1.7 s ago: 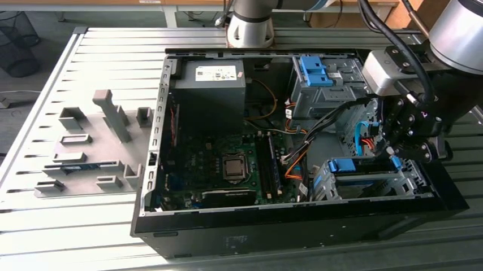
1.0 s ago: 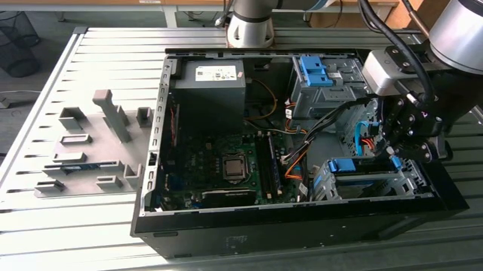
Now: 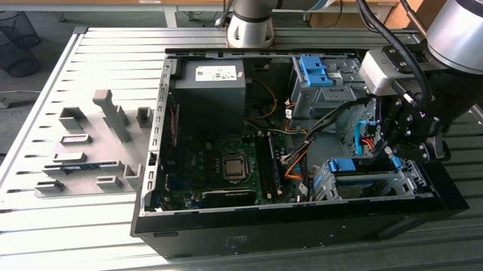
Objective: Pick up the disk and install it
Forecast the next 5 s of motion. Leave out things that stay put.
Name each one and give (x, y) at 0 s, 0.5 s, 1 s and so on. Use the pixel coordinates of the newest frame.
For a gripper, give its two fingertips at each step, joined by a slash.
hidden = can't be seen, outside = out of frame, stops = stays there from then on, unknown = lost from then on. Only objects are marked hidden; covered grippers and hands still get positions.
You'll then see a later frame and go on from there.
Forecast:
gripper: (381, 152)/(381, 152) (383, 149)/(383, 149) (386, 145)/(387, 146) (380, 146)/(380, 146) (376, 144)/(376, 145) (384, 132)/(385, 133) (382, 128)/(382, 128) (379, 124)/(379, 125) (377, 120)/(377, 121) stops

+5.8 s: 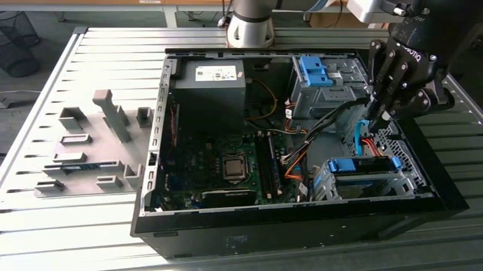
gripper: (374, 117)/(378, 125) (372, 118)/(377, 125) (370, 121)/(374, 128) (367, 124)/(372, 132) (367, 128)/(370, 131) (367, 127)/(368, 130) (366, 128)/(368, 131) (366, 134)/(368, 137) (367, 139)/(368, 142) (367, 143)/(369, 147) (367, 144)/(369, 147)

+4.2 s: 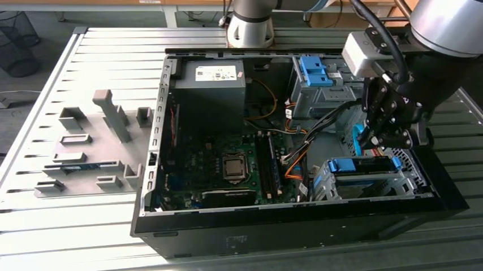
gripper: (367, 141)/(368, 144) (367, 144)/(369, 147) (367, 144)/(369, 147) (366, 141)/(367, 145) (366, 145)/(368, 149) (367, 150)/(369, 154) stops

